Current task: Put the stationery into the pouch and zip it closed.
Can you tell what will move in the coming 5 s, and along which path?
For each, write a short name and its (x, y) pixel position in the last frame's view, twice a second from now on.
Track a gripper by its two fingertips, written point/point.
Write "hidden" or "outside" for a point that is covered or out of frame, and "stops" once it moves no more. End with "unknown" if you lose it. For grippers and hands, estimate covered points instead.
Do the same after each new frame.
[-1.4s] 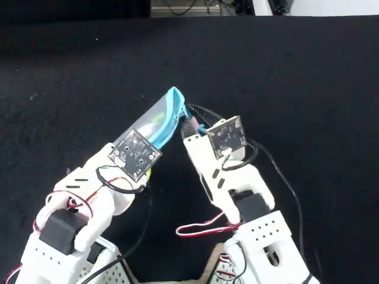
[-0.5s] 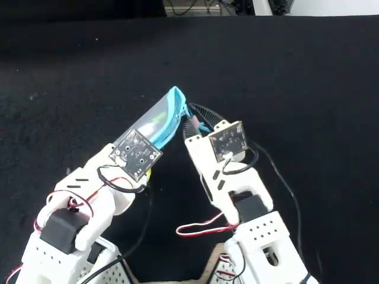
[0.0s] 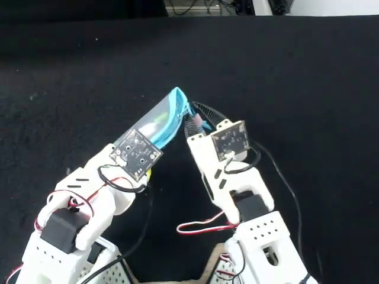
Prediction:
translucent pouch with blue zipper: (135, 143) (134, 145) (133, 148) (132, 149) (132, 149) (131, 148) (127, 147) (112, 140) (118, 136) (124, 131) (117, 123)
left gripper: (147, 150)/(150, 153) (148, 150)/(151, 153) (148, 150)/(151, 153) (148, 149)/(151, 153) (147, 149)/(150, 152) (146, 146)/(149, 150) (140, 144)/(143, 147) (120, 136)/(125, 139) (130, 125)/(135, 128) (140, 114)/(144, 117) (120, 113)/(124, 115)
right gripper: (188, 107)/(191, 102) (188, 109)/(191, 104) (188, 112)/(191, 106) (188, 112)/(190, 107) (187, 112)/(190, 108) (185, 123)/(194, 114) (174, 136)/(199, 114) (176, 137)/(202, 119) (183, 130)/(211, 113) (191, 122)/(221, 107) (205, 114)/(235, 105)

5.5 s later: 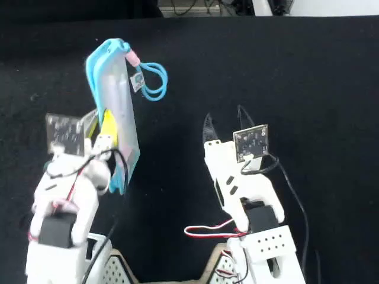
translucent pouch with blue zipper: (115, 114) (112, 135) (111, 146) (108, 148) (121, 139) (127, 143) (129, 149) (131, 156) (133, 155) stops
left gripper: (103, 108)/(108, 109) (108, 139)/(113, 140) (111, 138)/(116, 140) (105, 130)/(110, 133) (135, 125)/(139, 128) (147, 131)/(151, 134) (153, 139)/(156, 142) (159, 147)/(162, 151) stops
right gripper: (209, 113)/(239, 105) (209, 113)/(239, 105) (209, 113)/(239, 105) (209, 113)/(239, 105) (200, 116)/(230, 106) (191, 124)/(220, 111) (182, 133)/(209, 117) (173, 141)/(198, 122) (176, 138)/(201, 117) (178, 135)/(203, 112) (184, 131)/(210, 109)

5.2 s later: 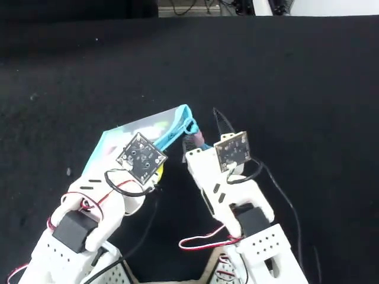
translucent pouch with blue zipper: (134, 153) (134, 153) (134, 153) (134, 152) (135, 154) (134, 155) (132, 155) (131, 155) (130, 154) (128, 152) (127, 151)
right gripper: (187, 129)/(214, 108) (187, 128)/(214, 106) (185, 128)/(212, 108) (183, 128)/(191, 117) (187, 126)/(193, 119) (192, 125)/(198, 119) (194, 128)/(206, 118) (190, 131)/(210, 113) (185, 134)/(202, 118) (180, 137)/(194, 122) (175, 138)/(191, 122)

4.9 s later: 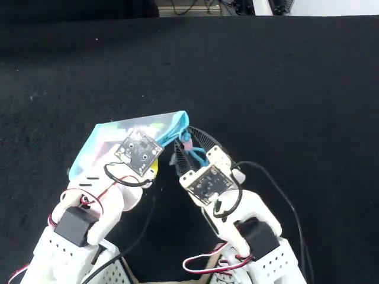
right gripper: (176, 140)/(187, 126) (171, 142)/(187, 121) (174, 140)/(192, 118) (177, 135)/(197, 115) (176, 135)/(189, 120) (178, 134)/(185, 123) (179, 137)/(186, 125) (179, 139)/(191, 122) (179, 137)/(194, 119) (179, 135)/(189, 123) (182, 131)/(189, 122)

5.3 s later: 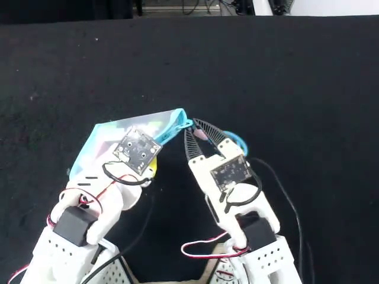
right gripper: (186, 127)/(193, 119) (186, 126)/(193, 118) (197, 118)/(202, 114) (193, 121)/(203, 114) (174, 135)/(194, 118) (176, 142)/(199, 124) (166, 147)/(189, 124) (163, 145)/(187, 121) (172, 140)/(194, 120) (174, 135)/(185, 123) (181, 125)/(189, 118)

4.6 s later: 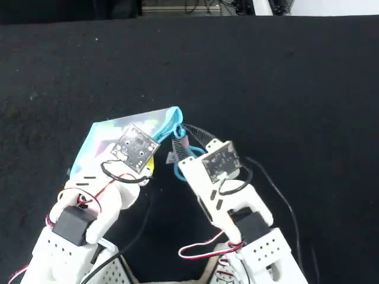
translucent pouch with blue zipper: (124, 149) (124, 150) (124, 149) (125, 148) (123, 150) (123, 151) (123, 151) (123, 151) (122, 152) (119, 149) (112, 140)
left gripper: (150, 141)/(153, 144) (152, 141)/(155, 145) (152, 141)/(155, 144) (152, 141)/(155, 144) (148, 146)/(152, 150) (147, 149)/(151, 153) (147, 149)/(151, 153) (147, 149)/(151, 153) (146, 149)/(151, 153) (141, 144)/(145, 148) (128, 132)/(133, 135)
right gripper: (174, 134)/(182, 124) (182, 123)/(191, 117) (188, 116)/(197, 111) (192, 114)/(201, 109) (196, 112)/(205, 108) (198, 110)/(208, 106) (198, 109)/(208, 105) (198, 108)/(207, 104) (198, 106)/(207, 102) (201, 107)/(212, 103) (203, 110)/(218, 105)

